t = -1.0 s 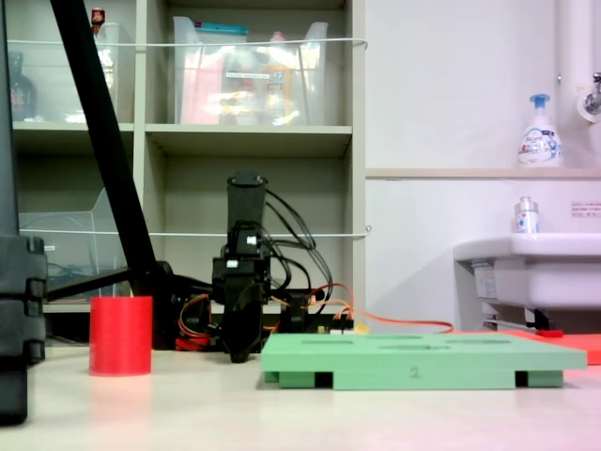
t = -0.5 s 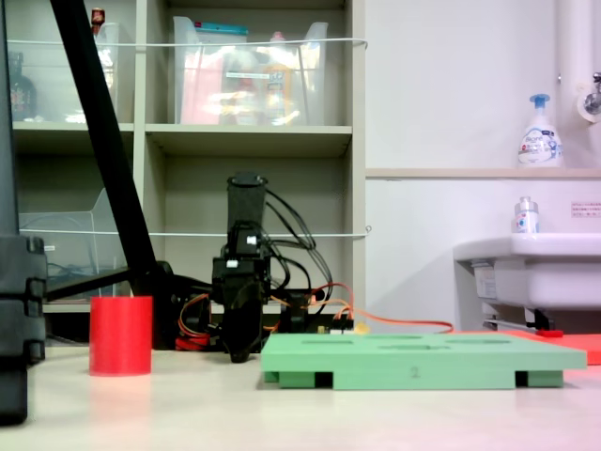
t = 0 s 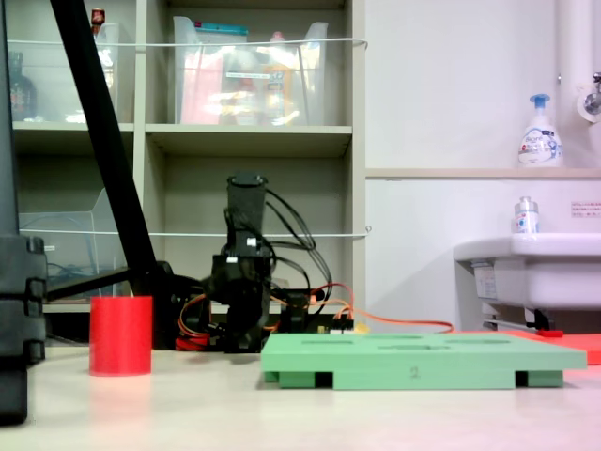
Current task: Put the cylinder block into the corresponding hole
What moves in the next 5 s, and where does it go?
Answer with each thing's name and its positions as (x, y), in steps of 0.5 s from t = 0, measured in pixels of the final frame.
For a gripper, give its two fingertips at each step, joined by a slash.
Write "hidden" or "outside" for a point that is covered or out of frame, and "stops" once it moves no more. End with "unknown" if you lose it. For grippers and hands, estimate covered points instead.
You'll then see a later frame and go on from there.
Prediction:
red cylinder block: (120, 335) (120, 335) (120, 335) (120, 335) (121, 335) (124, 335) (132, 309) (214, 243) (339, 231) (382, 282) (389, 296)
black robot gripper: (206, 288)/(216, 288) (176, 290)/(199, 293) (147, 293)/(182, 298) (119, 300)/(164, 307) (100, 320)/(145, 324) (100, 323)/(141, 326) (102, 301)/(149, 299) (175, 244)/(239, 234) (306, 231)/(375, 224) (360, 277)/(415, 276) (370, 291)/(420, 289)

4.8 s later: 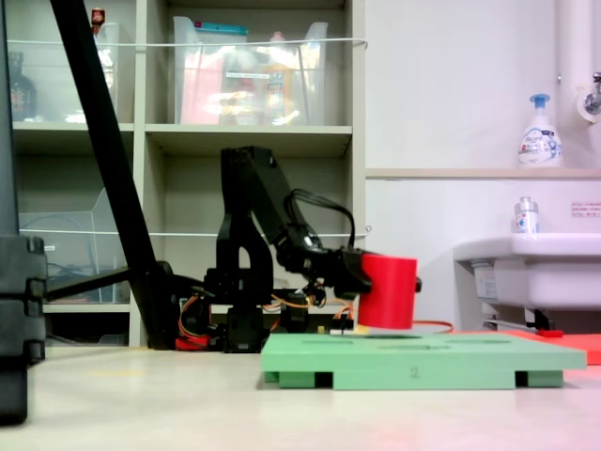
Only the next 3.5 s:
red cylinder block: (388, 291) (391, 303) (395, 319) (396, 329) stops
black robot gripper: (367, 287)/(419, 285) (374, 298)/(423, 296) (377, 316)/(426, 313) (407, 304)/(427, 301) (385, 218)/(390, 215) (292, 176)/(298, 175) (230, 354)/(237, 354) (229, 361)/(236, 361)

